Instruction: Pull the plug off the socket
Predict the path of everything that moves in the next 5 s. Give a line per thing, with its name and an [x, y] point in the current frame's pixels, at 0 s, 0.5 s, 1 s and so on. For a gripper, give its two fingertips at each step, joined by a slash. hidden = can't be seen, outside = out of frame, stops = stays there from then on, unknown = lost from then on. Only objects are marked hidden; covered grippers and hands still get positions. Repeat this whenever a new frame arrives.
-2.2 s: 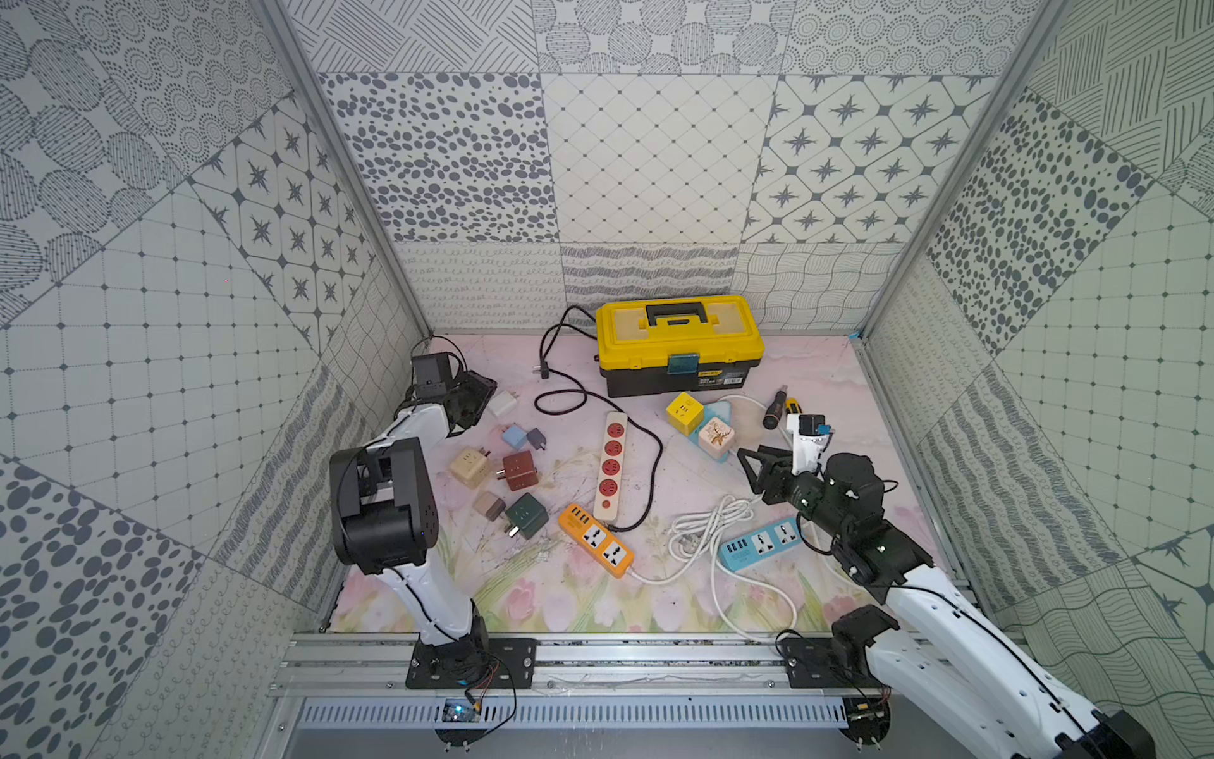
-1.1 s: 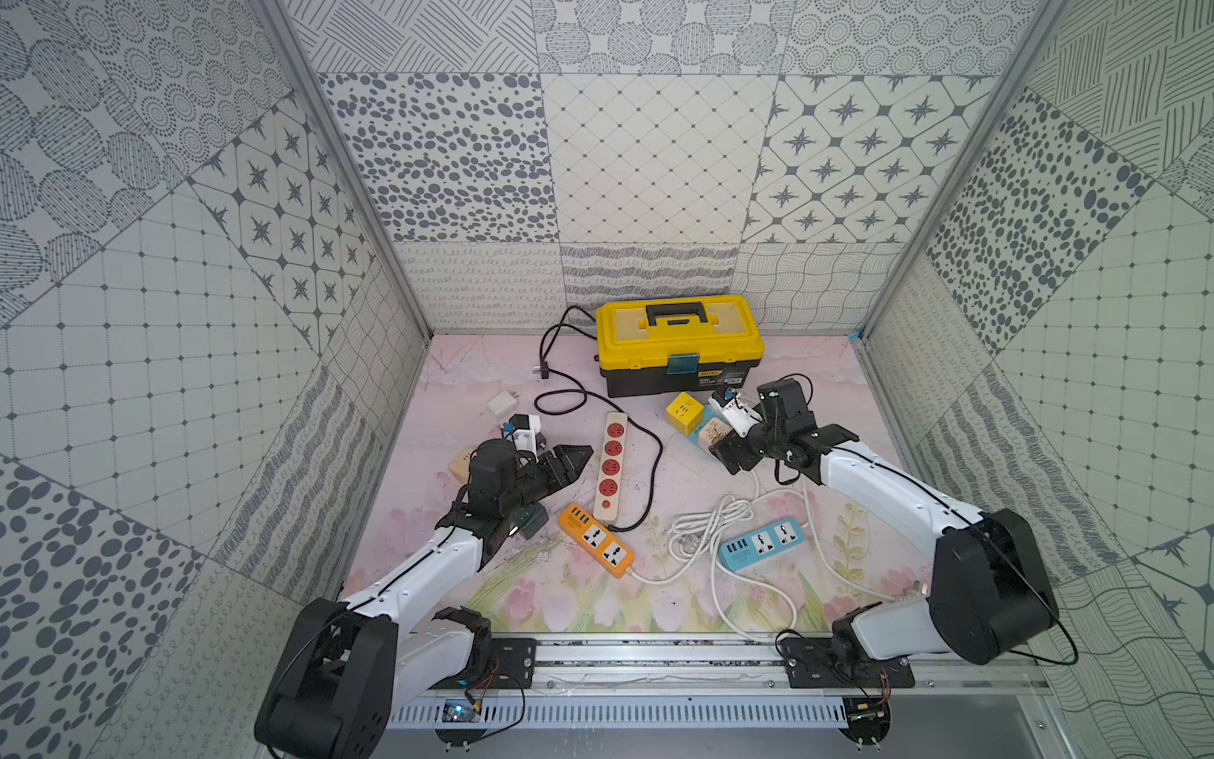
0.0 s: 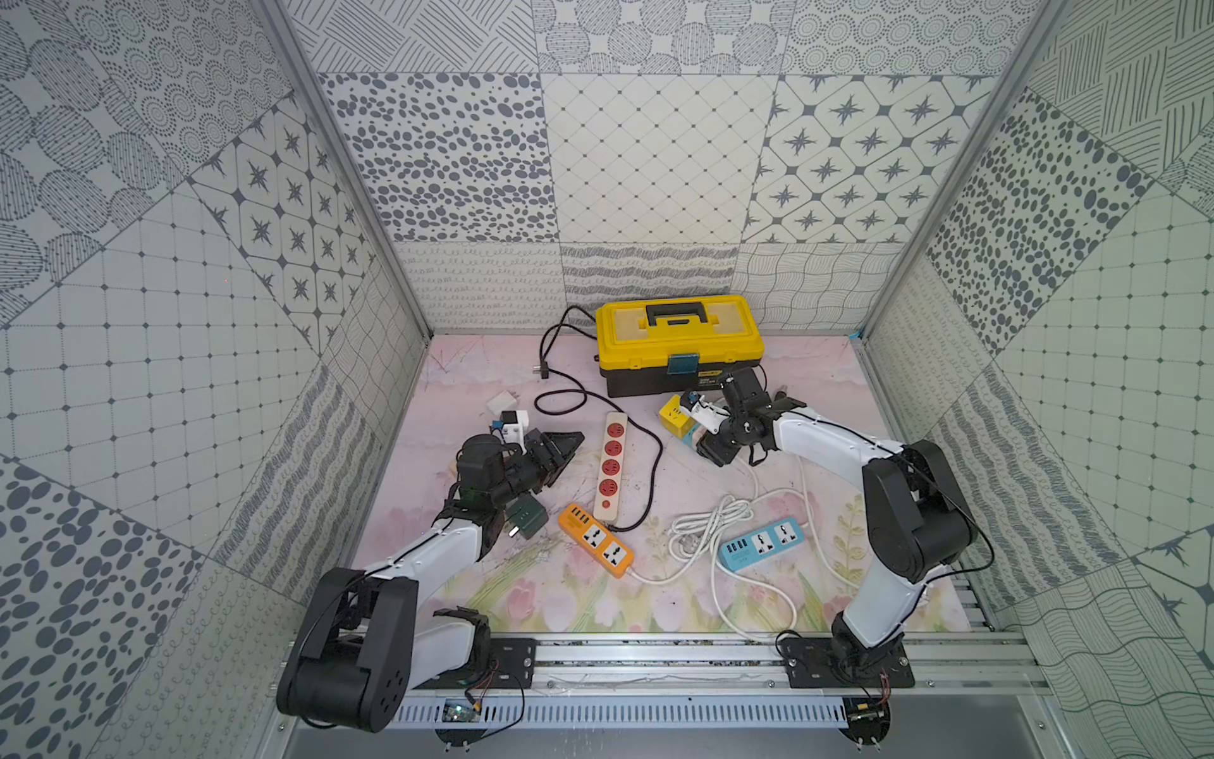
pale pink cube plug: hidden hidden hidden hidden hidden hidden hidden hidden [706, 463] [662, 459] [600, 459]
robot's left gripper: [573, 451]/[581, 436] [604, 454]/[612, 436] [657, 450]/[667, 431] [669, 442]/[682, 421] [673, 440]/[683, 423] [673, 438]/[685, 421] [674, 438]/[686, 422] [669, 438]/[684, 422] [634, 446]/[654, 439] [553, 455]/[578, 443] [516, 456]/[546, 436]
robot's right gripper: [698, 452]/[714, 431] [685, 469]/[707, 452] [682, 468]/[705, 454] [681, 461]/[704, 448] [688, 452]/[711, 441] [681, 457]/[706, 443] [673, 460]/[698, 445] [704, 469]/[729, 457] [699, 466]/[712, 464] [654, 459]/[663, 458] [583, 464]/[596, 463]

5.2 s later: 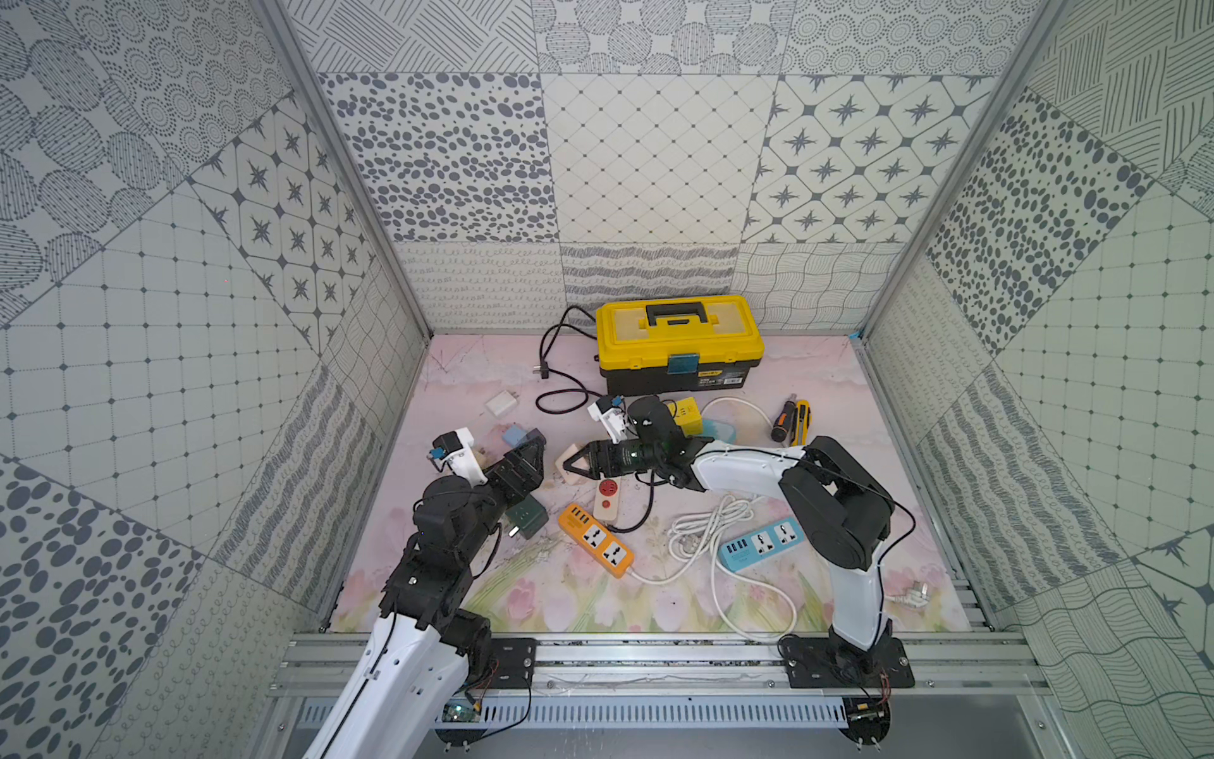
pale pink cube plug: [575, 459] hidden [565, 484] [565, 486] [565, 486] hidden hidden hidden hidden hidden [565, 486]
teal triangular socket: [706, 446] [706, 446] [706, 446] [706, 446] [706, 446] [705, 447] [704, 448] [700, 448] [694, 454] [689, 457] [683, 461]
robot's left gripper: [508, 459]/[539, 439] [498, 465]/[530, 443] [503, 465]/[534, 444] [556, 453]/[579, 436] [645, 441]/[677, 428] [675, 413]/[719, 402] [662, 414]/[706, 407] [668, 418]/[697, 415] [665, 424]/[694, 422] stops
robot's right gripper: [565, 465]/[581, 464] [541, 472]/[562, 468] [549, 471]/[576, 455] [685, 447]/[711, 438] [739, 450]/[757, 464] [732, 430]/[748, 446] [732, 429]/[747, 446] [729, 433]/[745, 450] [714, 428]/[729, 442] [701, 446]/[714, 455] [698, 447]/[708, 455]

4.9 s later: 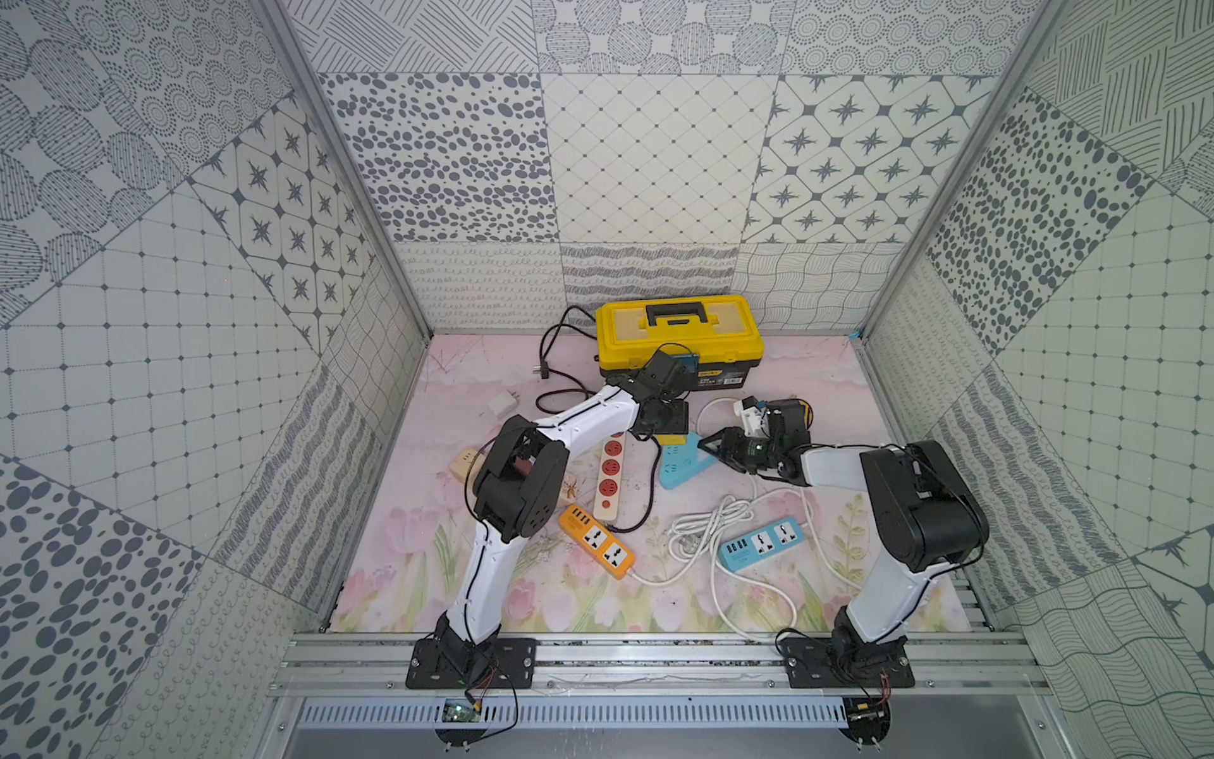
yellow cube plug: [670, 429] [666, 433] [662, 437] [659, 441] [665, 444] [664, 443] [617, 437] [570, 428] [566, 423] [564, 432] [571, 449]
teal triangular socket: [685, 459] [677, 465] [674, 468] [670, 472] [667, 476] [669, 476] [674, 472] stops
robot's left gripper: [663, 425]/[691, 425] [657, 428]/[685, 430] [651, 432]/[680, 433] [646, 436]/[674, 437] [644, 439]/[673, 441] [666, 433]/[693, 431] [583, 434]/[611, 427] [556, 424]/[581, 413] [554, 418]/[579, 409] [529, 421]/[570, 406] [514, 454]/[552, 442]
robot's right gripper: [700, 445]/[710, 452] [693, 451]/[704, 458] [689, 454]/[701, 460] [685, 458]/[696, 462] [684, 464]/[696, 469] [684, 460]/[697, 465] [693, 452]/[716, 458] [731, 435]/[757, 433] [743, 440]/[770, 439] [757, 435]/[787, 434] [786, 434]/[827, 443]

